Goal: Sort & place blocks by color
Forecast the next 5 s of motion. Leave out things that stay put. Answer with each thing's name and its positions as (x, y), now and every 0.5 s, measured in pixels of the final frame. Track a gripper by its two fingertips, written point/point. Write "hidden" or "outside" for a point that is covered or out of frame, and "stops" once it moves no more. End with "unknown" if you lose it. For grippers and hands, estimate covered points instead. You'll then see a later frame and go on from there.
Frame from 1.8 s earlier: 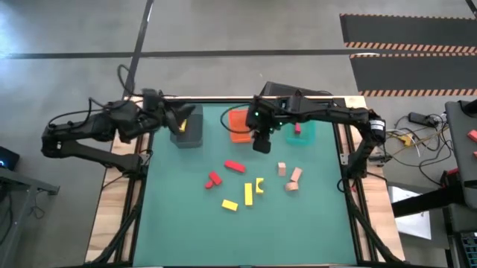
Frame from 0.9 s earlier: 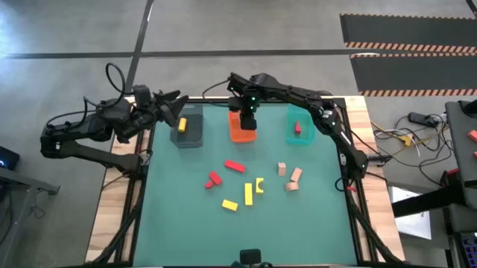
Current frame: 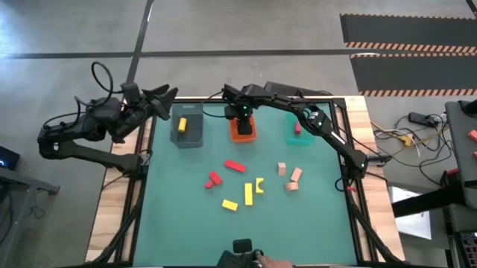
small red cylinder: (209, 185) (209, 185) (209, 185) hidden hidden hidden hidden (209, 186) hidden hidden (220, 137)
robot's left gripper: (170, 85)/(178, 88) (170, 85)/(178, 88) (178, 93)/(186, 98) (201, 138)/(206, 148) (201, 165)/(206, 175) (205, 178)/(211, 188) (207, 180)/(213, 190) (207, 182)/(212, 189) (209, 183)/(211, 185) (224, 160)/(225, 163) (221, 136)/(220, 141)
robot's right gripper: (240, 123)/(240, 119) (240, 123)/(239, 116) (239, 116)/(242, 111) (243, 128)/(246, 122) (250, 146)/(251, 139) (253, 153)/(254, 146) (254, 153)/(255, 146) (255, 154)/(256, 147) (257, 157)/(258, 150) (255, 154)/(256, 145) (239, 152)/(239, 143)

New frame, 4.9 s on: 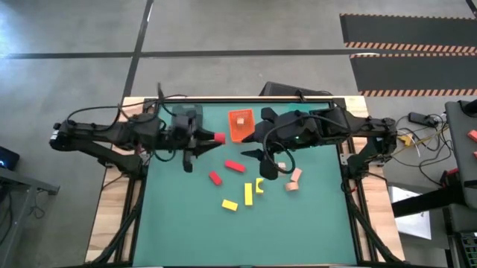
small red cylinder: (220, 138) (223, 136) (230, 139) (236, 138) (244, 137) (265, 127) (280, 115) hidden hidden hidden hidden
robot's left gripper: (221, 137)/(221, 142) (225, 136)/(225, 141) (232, 139)/(231, 144) (234, 139)/(233, 144) (235, 136)/(234, 146) (226, 128)/(226, 139) (226, 126)/(226, 136) (226, 125)/(226, 135) (226, 123)/(227, 132) stops
robot's right gripper: (242, 152)/(243, 143) (232, 149)/(233, 137) (233, 149)/(233, 137) (234, 144)/(235, 140) (241, 143)/(241, 140) (274, 130)/(274, 127) (289, 115)/(290, 113) (302, 117)/(304, 116) stops

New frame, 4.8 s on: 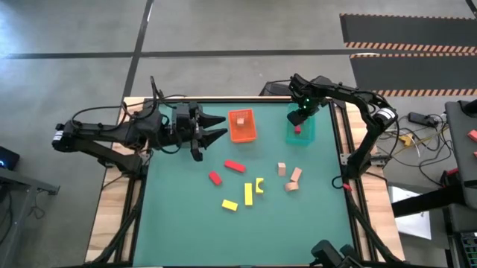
robot's right gripper: (302, 119)/(305, 116) (302, 115)/(306, 112) (291, 119)/(295, 117) (282, 137)/(287, 135) (274, 160)/(280, 158) (280, 167)/(286, 165) (281, 169)/(287, 168) (278, 173)/(284, 172) (276, 170)/(283, 168) (276, 167)/(283, 165) (275, 167)/(279, 166)

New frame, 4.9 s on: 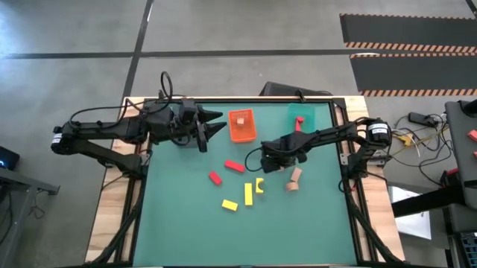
wooden wedge block: (281, 165) (274, 153) hidden hidden hidden hidden hidden hidden (241, 133) stops
robot's left gripper: (223, 115)/(226, 122) (221, 113)/(224, 121) (206, 103)/(209, 111) (200, 96)/(205, 103) (197, 93)/(201, 100) (196, 92)/(201, 99) (197, 93)/(201, 99) (198, 93)/(202, 100) (205, 99)/(210, 106) (222, 122)/(226, 128) (228, 156)/(228, 165)
robot's right gripper: (276, 167)/(280, 166) (265, 157)/(269, 155) (255, 132)/(259, 131) (249, 127)/(253, 125) (245, 126)/(249, 124) (243, 131)/(245, 127) (242, 131)/(244, 127) (241, 131)/(245, 126) (247, 121)/(250, 117) (255, 128)/(258, 123) (260, 143)/(262, 138)

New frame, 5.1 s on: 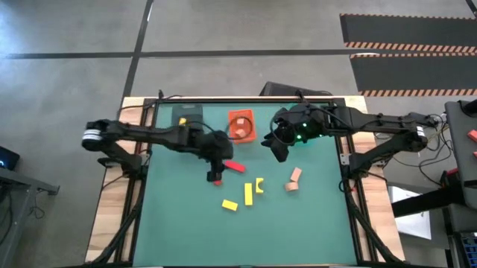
long red block: (235, 166) (235, 166) (235, 166) (235, 166) (235, 166) (235, 166) (238, 157) (237, 138) (235, 122) (241, 126) (243, 126)
robot's left gripper: (229, 159)/(229, 168) (233, 164)/(231, 173) (237, 161)/(235, 169) (236, 162)/(233, 170) (237, 163)/(235, 171) (236, 166)/(235, 171) (239, 161)/(238, 166) (238, 134)/(239, 140) (236, 118)/(237, 125) (243, 123)/(243, 130) (247, 124)/(247, 131)
robot's right gripper: (262, 144)/(264, 139) (266, 147)/(268, 143) (266, 146)/(268, 143) (266, 146)/(268, 142) (266, 145)/(269, 142) (266, 145)/(269, 142) (266, 143)/(268, 139) (258, 134)/(259, 129) (248, 129)/(249, 122) (245, 130)/(247, 119) (245, 129)/(246, 118)

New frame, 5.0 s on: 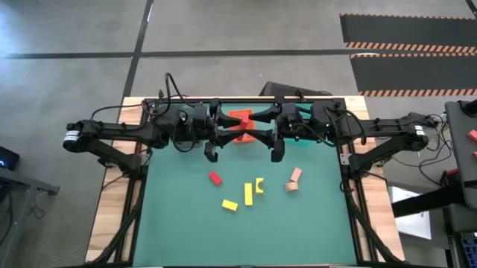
long red block: (243, 126) (248, 127) (249, 127) (251, 124) (270, 114) (287, 116) (294, 116) (295, 116) (295, 118) (295, 121) (293, 121)
robot's left gripper: (247, 124)/(247, 131) (249, 125)/(249, 132) (250, 125)/(250, 132) (250, 123)/(250, 137) (238, 124)/(239, 137) (235, 120)/(236, 133) (233, 116)/(235, 130) (227, 110)/(229, 124) stops
robot's right gripper: (245, 129)/(246, 118) (248, 126)/(249, 115) (245, 126)/(245, 119) (247, 123)/(247, 118) (266, 109)/(269, 106) (284, 111)/(288, 111) (289, 112)/(293, 112) (291, 111)/(296, 112) (294, 112)/(298, 113) (290, 116)/(295, 117) (289, 116)/(294, 117)

